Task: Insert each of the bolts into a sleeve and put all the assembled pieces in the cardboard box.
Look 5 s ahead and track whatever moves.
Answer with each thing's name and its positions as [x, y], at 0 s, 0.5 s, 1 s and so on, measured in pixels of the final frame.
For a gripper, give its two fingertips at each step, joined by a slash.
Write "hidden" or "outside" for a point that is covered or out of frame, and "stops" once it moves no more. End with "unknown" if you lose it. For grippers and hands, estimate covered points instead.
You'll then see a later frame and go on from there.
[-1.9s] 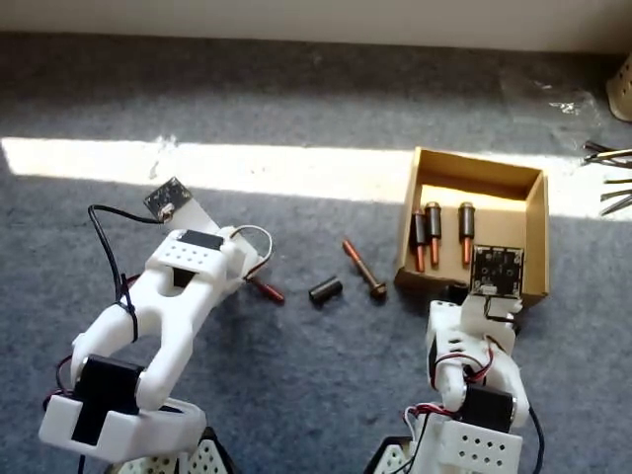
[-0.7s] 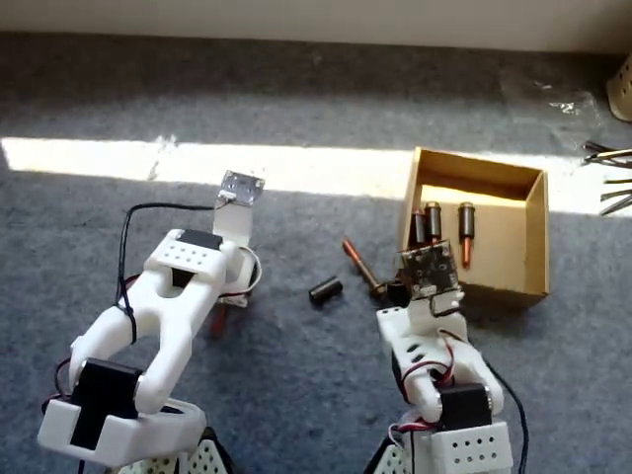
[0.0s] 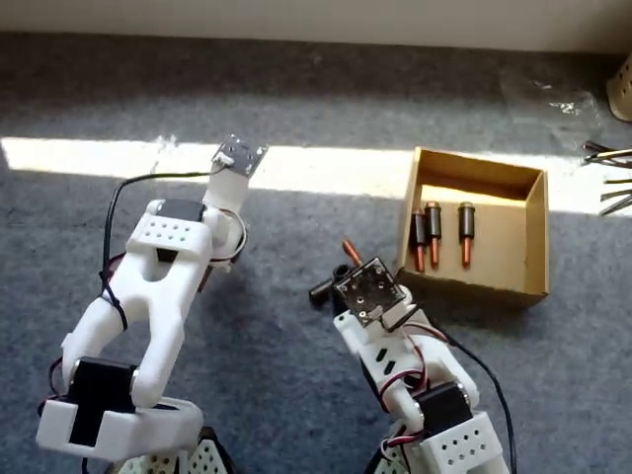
copper-colored bolt: [214, 261] hidden hidden hidden hidden [184, 156] [247, 161] [279, 179] [295, 188] [301, 191] [303, 193]
black sleeve: [343, 276] [340, 261] [298, 279] [299, 270] [299, 261] [299, 252] [299, 255] [301, 259] hidden hidden [312, 253]
left gripper: [216, 239]/[228, 244] [199, 198]/[210, 201] [178, 166]/[192, 169] [177, 164]/[193, 166] [176, 163]/[195, 163] [175, 161]/[196, 160] [237, 164]/[259, 166] [269, 182]/[289, 186] [285, 191]/[305, 196] [291, 194]/[311, 199] [293, 196]/[312, 200]
right gripper: [333, 285]/[354, 275] [329, 266]/[351, 255] [286, 282]/[307, 268] [286, 273]/[308, 259] [286, 263]/[310, 251] [286, 254]/[311, 243] [286, 256]/[311, 245] [288, 259]/[312, 248] [289, 261]/[313, 249] [290, 261]/[314, 250] [296, 256]/[320, 244]

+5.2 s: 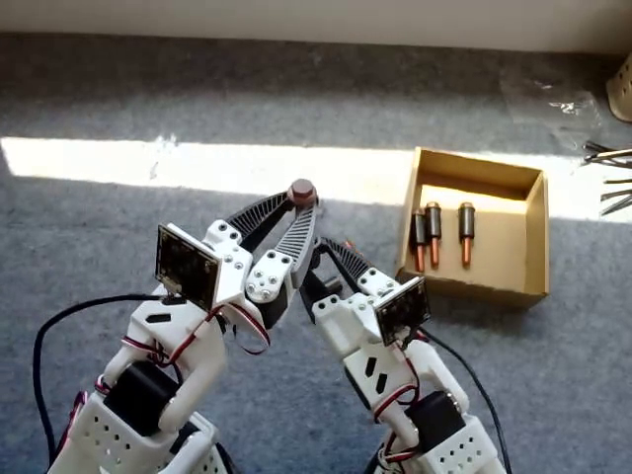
copper-colored bolt: [302, 193] [303, 191] [311, 199] [312, 204] [302, 219] [304, 228] hidden hidden hidden [370, 250] [409, 234]
black sleeve: [312, 253] [310, 253] hidden hidden hidden [303, 257] [305, 257] [306, 258] [338, 261] [371, 264] [409, 247]
left gripper: [292, 196]/[312, 200] [293, 194]/[314, 199] [301, 200]/[321, 206] [302, 207]/[321, 212] [293, 219]/[312, 226] [294, 230]/[314, 235] [285, 215]/[314, 223] [275, 199]/[313, 210] [236, 203]/[256, 207] [198, 207]/[204, 206] [179, 212]/[184, 211]
right gripper: [300, 252]/[324, 241] [297, 252]/[321, 240] [297, 256]/[322, 244] [297, 258]/[323, 247] [294, 260]/[320, 248] [293, 259]/[319, 248] [293, 259]/[319, 248] [293, 259]/[319, 248] [325, 260]/[351, 253] [358, 261]/[383, 256] [396, 245]/[422, 241]

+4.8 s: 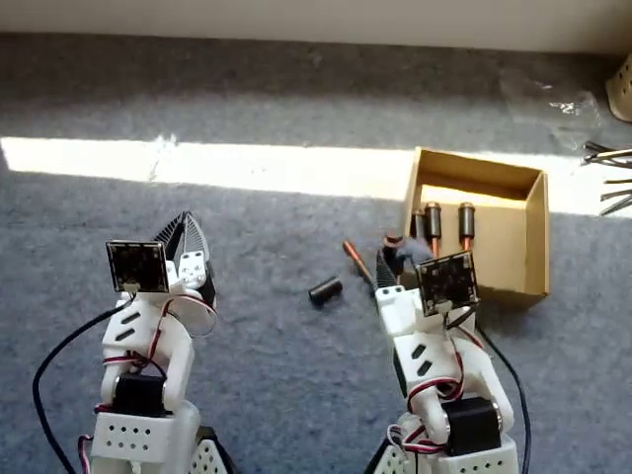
copper-colored bolt: [393, 246] [433, 217] hidden hidden [449, 240] [449, 240] hidden [449, 240] stops
black sleeve: [393, 260] [433, 228] hidden hidden [449, 230] [449, 230] hidden [449, 230] stops
left gripper: [184, 212]/[189, 211] [171, 211]/[177, 210] [170, 213]/[175, 212] [170, 213]/[175, 212] [170, 213]/[175, 212] [156, 210]/[161, 209] [151, 209]/[156, 208] [151, 209]/[156, 208] [151, 209]/[156, 208] [143, 210]/[148, 209] [129, 212]/[134, 211]
right gripper: [380, 256]/[406, 252] [421, 228]/[445, 225] [455, 218]/[475, 219] [460, 225]/[478, 227] [445, 229]/[465, 230] [441, 210]/[469, 210] [397, 207]/[426, 201] [362, 240]/[386, 226] [347, 273]/[354, 249] [337, 290]/[336, 262] [332, 297]/[327, 269]

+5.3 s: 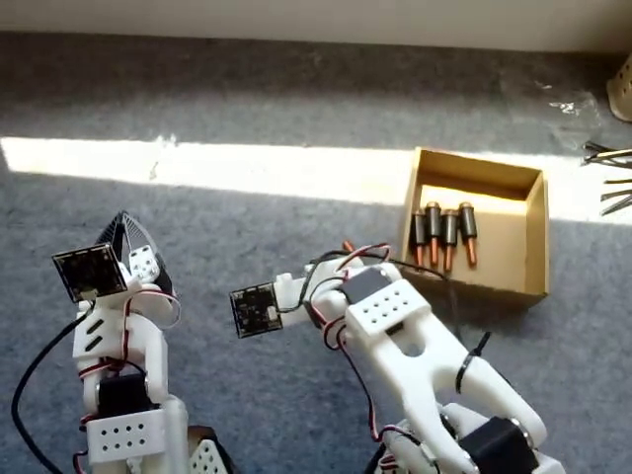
black sleeve: hidden hidden hidden hidden hidden hidden hidden hidden hidden [368, 229] [390, 247]
left gripper: [120, 212]/[125, 211] [120, 212]/[125, 211] [120, 212]/[125, 211] [120, 212]/[125, 211] [120, 212]/[125, 211] [120, 212]/[125, 211] [120, 212]/[125, 211] [120, 212]/[125, 211] [140, 210]/[145, 210] [166, 207]/[171, 207] [176, 211]/[182, 211]
right gripper: [329, 301]/[322, 274] [330, 304]/[320, 277] [329, 303]/[321, 278] [327, 298]/[323, 281] [320, 285]/[321, 268] [313, 271]/[320, 255] [306, 258]/[318, 242] [298, 230]/[316, 215] [318, 222]/[341, 210] [353, 231]/[381, 222] [375, 247]/[402, 241]

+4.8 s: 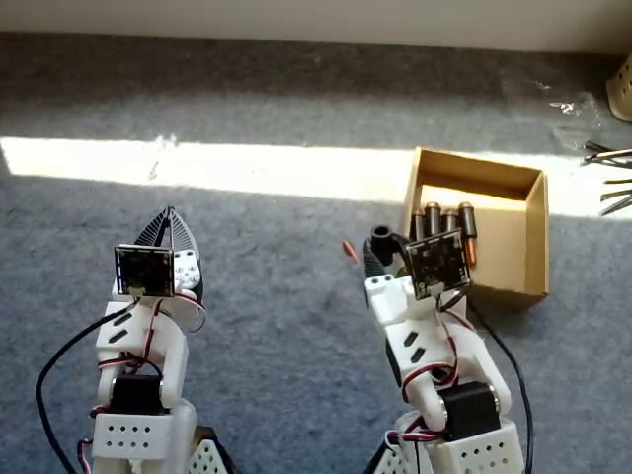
black sleeve: [382, 243] [399, 250] [419, 248] [425, 248] [446, 248] [453, 255] [460, 255] [483, 264] [516, 280] [528, 285] [528, 285]
left gripper: [167, 207]/[173, 207] [192, 215]/[198, 216] [238, 221]/[254, 229] [239, 203]/[256, 214] [251, 202]/[261, 221] [292, 216]/[298, 238] [327, 234]/[329, 259] [349, 246]/[347, 272] [357, 253]/[354, 278] [363, 259]/[354, 281] [367, 262]/[355, 283]
right gripper: [368, 243]/[395, 236] [384, 249]/[412, 246] [404, 246]/[432, 247] [410, 245]/[437, 247] [432, 243]/[459, 248] [438, 250]/[465, 257] [446, 251]/[473, 259] [470, 259]/[494, 270] [503, 273]/[526, 288] [515, 277]/[537, 294] [515, 277]/[537, 294]

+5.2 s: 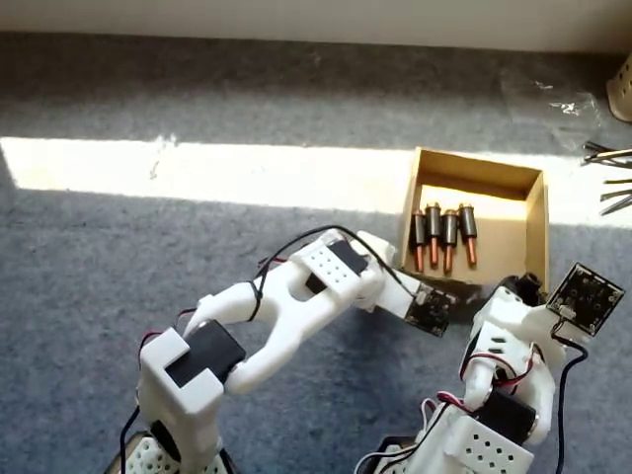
black sleeve: [528, 285] [528, 285] [525, 288] [522, 288] [491, 277] [432, 265] [387, 258] [371, 255] [355, 252] [335, 255] [310, 264]
copper-colored bolt: hidden hidden hidden hidden hidden hidden [228, 157] [220, 170] [212, 184] [210, 185] [217, 166]
left gripper: [369, 264]/[355, 283] [374, 273]/[364, 283] [373, 274]/[365, 281] [344, 228]/[341, 239] [304, 173]/[311, 181] [258, 143]/[268, 148] [225, 138]/[238, 140] [215, 160]/[230, 162] [205, 182]/[223, 183] [201, 188]/[221, 189] [207, 170]/[229, 170]
right gripper: [515, 277]/[537, 294] [515, 277]/[537, 294] [511, 280]/[534, 297] [508, 280]/[532, 296] [477, 272]/[502, 283] [418, 264]/[445, 265] [374, 258]/[400, 253] [357, 255]/[383, 248] [341, 252]/[367, 244] [321, 254]/[346, 244] [296, 264]/[321, 252]

